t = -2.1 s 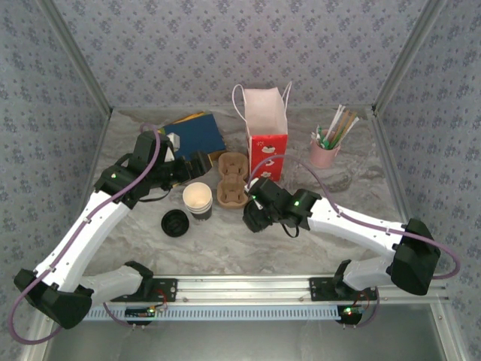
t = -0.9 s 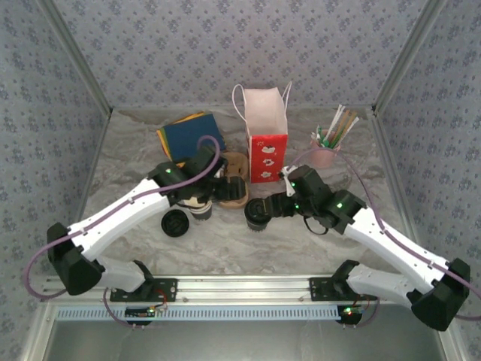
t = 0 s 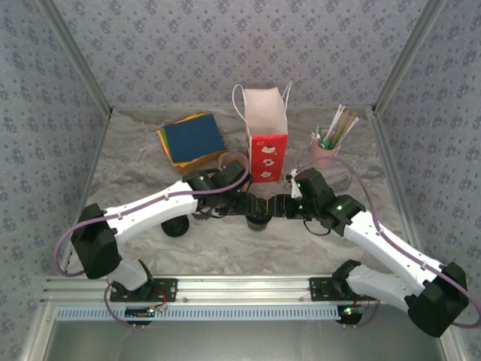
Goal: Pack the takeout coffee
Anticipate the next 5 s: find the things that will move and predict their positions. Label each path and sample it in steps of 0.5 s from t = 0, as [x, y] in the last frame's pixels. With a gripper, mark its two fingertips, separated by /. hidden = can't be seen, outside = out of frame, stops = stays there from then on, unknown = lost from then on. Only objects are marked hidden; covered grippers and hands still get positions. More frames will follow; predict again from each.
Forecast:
robot's right gripper: [269, 206]/[282, 207] [267, 208]/[280, 208] [266, 210]/[278, 210] [265, 210]/[276, 210] [265, 204]/[276, 205] [261, 201]/[271, 202] [261, 202]/[270, 202] [261, 202]/[270, 203] [266, 204]/[276, 205] stops

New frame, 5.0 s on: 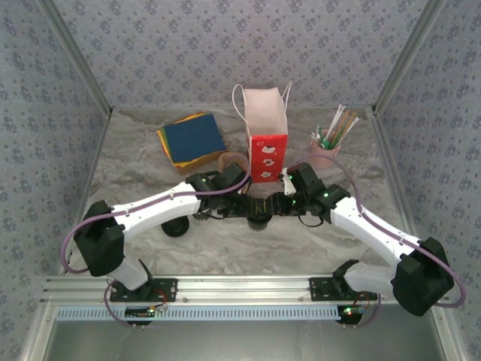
robot's left gripper: [240, 213]/[251, 213] [239, 214]/[251, 213] [240, 213]/[251, 212] [236, 212]/[250, 212] [235, 201]/[252, 200] [215, 189]/[235, 186] [212, 193]/[232, 191] [212, 193]/[232, 191] [212, 194]/[232, 192] [217, 187]/[236, 185] [220, 176]/[230, 177]
robot's right gripper: [266, 208]/[275, 208] [262, 211]/[273, 211] [263, 211]/[275, 211] [263, 207]/[276, 207] [263, 205]/[277, 205] [256, 199]/[271, 199] [251, 203]/[266, 203] [255, 203]/[269, 203] [257, 203]/[272, 204] [258, 193]/[276, 193] [263, 185]/[288, 186]

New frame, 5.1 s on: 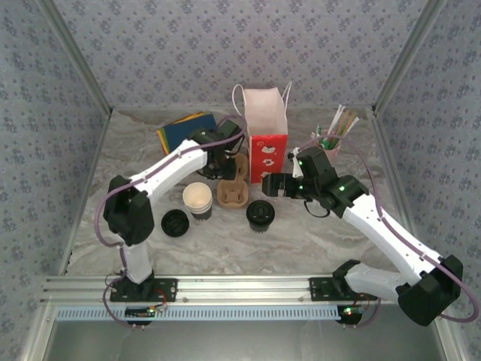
red and white paper bag: [266, 134] [266, 134] [266, 134] [266, 134] [266, 134] [266, 133] [262, 127] stops
robot's left gripper: [219, 177]/[229, 177] [218, 180]/[227, 181] [217, 184]/[226, 185] [218, 187]/[223, 187] [219, 187]/[225, 187] [219, 187]/[225, 187] [221, 186]/[227, 186] [221, 186]/[227, 186] [221, 186]/[227, 186] [221, 186]/[227, 186] [218, 183]/[223, 183]
robot's right gripper: [265, 185]/[290, 186] [268, 187]/[293, 189] [269, 187]/[294, 189] [269, 188]/[294, 190] [266, 189]/[288, 191] [253, 185]/[265, 188] [247, 180]/[257, 182] [249, 183]/[258, 185] [246, 189]/[254, 190] [244, 186]/[252, 188] [248, 185]/[256, 187]

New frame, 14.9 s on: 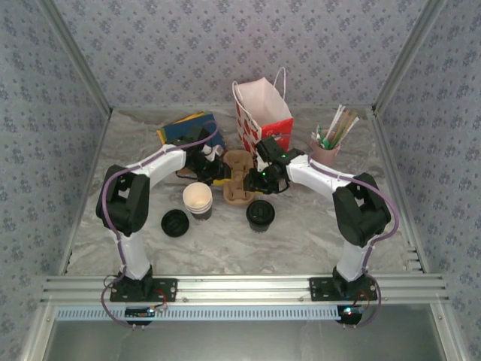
brown pulp cup carrier: [238, 177] [239, 176] [240, 175] [240, 174] [240, 174] [240, 172] [240, 170] [239, 167] [238, 165] [236, 160] [234, 151]
robot's left gripper: [225, 183]/[231, 180] [225, 182]/[230, 179] [225, 179]/[230, 176] [228, 176]/[233, 173] [228, 177]/[231, 174] [227, 173]/[230, 171] [227, 173]/[230, 171] [220, 176]/[228, 171] [217, 182]/[226, 177] [211, 170]/[220, 165] [219, 170]/[227, 165]
robot's right gripper: [246, 190]/[253, 192] [246, 189]/[254, 190] [246, 188]/[254, 189] [248, 189]/[255, 190] [249, 190]/[254, 190] [249, 186]/[253, 186] [251, 185]/[252, 185] [250, 181]/[250, 181] [249, 180]/[249, 180] [247, 173]/[247, 173] [245, 164]/[245, 164]

